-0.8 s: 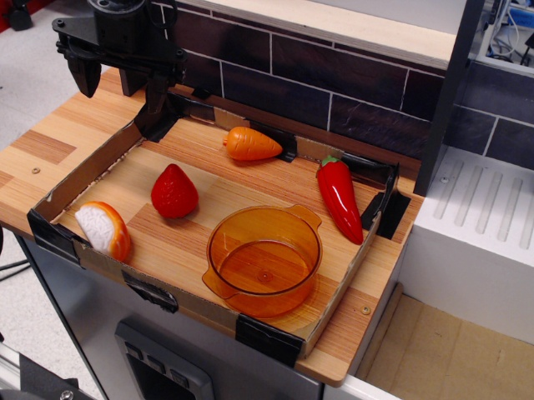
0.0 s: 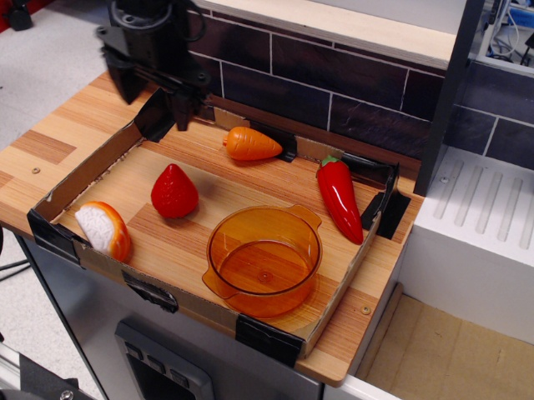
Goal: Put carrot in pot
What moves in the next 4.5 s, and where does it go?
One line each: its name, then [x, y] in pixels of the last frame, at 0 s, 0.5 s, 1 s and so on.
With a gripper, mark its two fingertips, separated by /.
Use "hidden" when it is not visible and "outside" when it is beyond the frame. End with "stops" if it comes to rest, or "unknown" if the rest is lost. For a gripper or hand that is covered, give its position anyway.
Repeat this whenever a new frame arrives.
orange toy carrot: [251, 144] [251, 144] [251, 144] [251, 144] [251, 144] [256, 138] [263, 127] [270, 116] [270, 132] [262, 196]
black robot gripper: [128, 102]/[183, 130] [204, 95]/[233, 129] [240, 102]/[258, 138] [249, 113]/[257, 150] [247, 126]/[244, 165] [250, 131]/[244, 167] [256, 126]/[250, 159] [262, 122]/[255, 151] [258, 141]/[250, 169] [247, 203]/[236, 233]

